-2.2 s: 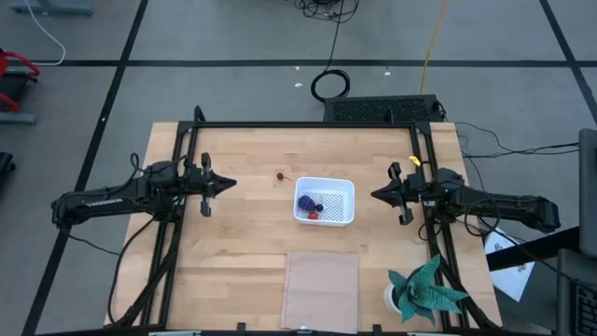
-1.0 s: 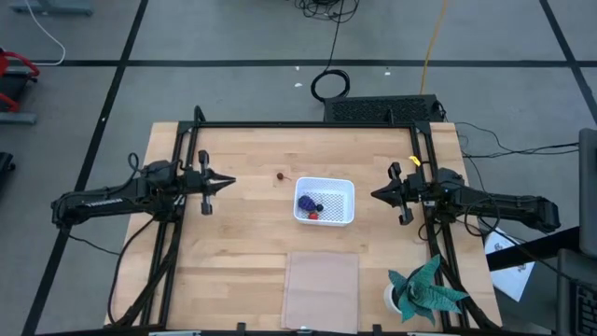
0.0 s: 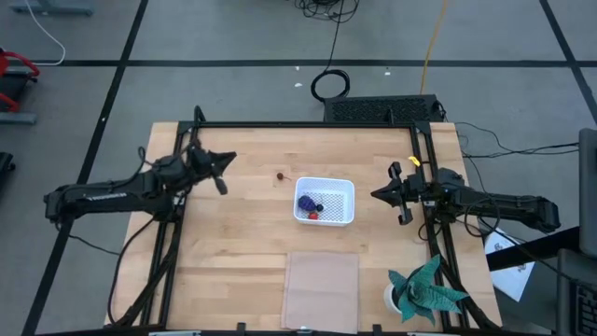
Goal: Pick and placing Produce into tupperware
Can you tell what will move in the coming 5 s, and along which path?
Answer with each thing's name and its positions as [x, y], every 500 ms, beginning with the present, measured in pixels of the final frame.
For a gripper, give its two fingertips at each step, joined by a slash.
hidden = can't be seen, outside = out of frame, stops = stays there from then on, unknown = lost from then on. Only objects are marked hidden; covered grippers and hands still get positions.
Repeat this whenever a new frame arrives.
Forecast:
robot's left gripper: [236, 153]/[237, 154] [255, 145]/[255, 146] [269, 143]/[269, 144] [276, 140]/[276, 142] [275, 147]/[275, 149] [277, 151]/[276, 153] [280, 156]/[279, 158] [282, 159]/[281, 162] [283, 160]/[280, 168] [279, 163]/[273, 179] [286, 169]/[280, 184]

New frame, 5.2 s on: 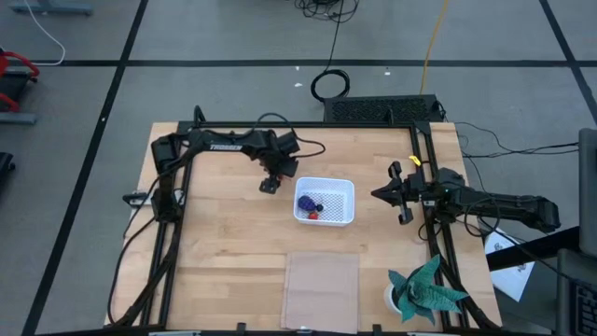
dark red cherry: [280, 176] [280, 176] [280, 176] [280, 176] [280, 176] hidden hidden hidden hidden [259, 153] [258, 167]
robot's left gripper: [286, 171]/[280, 185] [286, 169]/[282, 182] [285, 170]/[281, 183] [284, 170]/[280, 183] [282, 172]/[280, 180] [280, 173]/[279, 178] [280, 163]/[279, 168] [276, 159]/[275, 164] [268, 149]/[267, 154] [258, 148]/[257, 153] [266, 166]/[264, 171]

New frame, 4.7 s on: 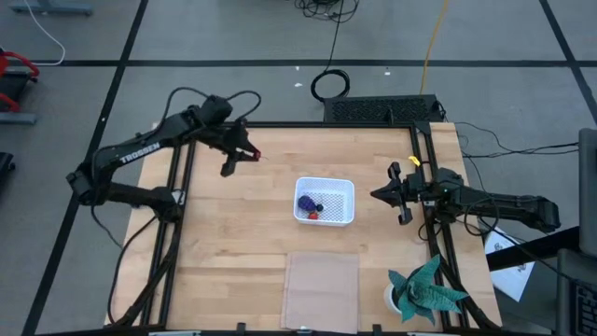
dark red cherry: [257, 155] [258, 175] [256, 183] [255, 189] [257, 187] [265, 185] [285, 185] [308, 189] [325, 193] [325, 194] hidden
robot's left gripper: [260, 154]/[259, 159] [262, 175]/[260, 180] [257, 185]/[256, 191] [259, 188]/[258, 194] [261, 186]/[261, 191] [264, 179]/[265, 184] [291, 186]/[291, 191] [315, 189]/[314, 194] [329, 193]/[328, 198] [326, 194]/[325, 199] [325, 189]/[325, 194]

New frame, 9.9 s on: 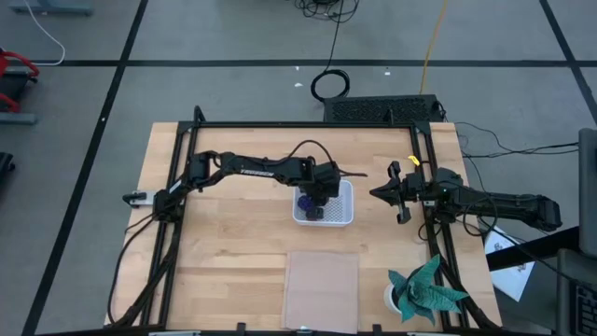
robot's left gripper: [328, 197]/[327, 202] [327, 197]/[327, 202] [328, 194]/[326, 206] [332, 191]/[331, 201] [330, 196]/[330, 197] [327, 179]/[327, 179] [289, 180]/[289, 180] [266, 200]/[266, 200] [241, 203]/[241, 203] stops

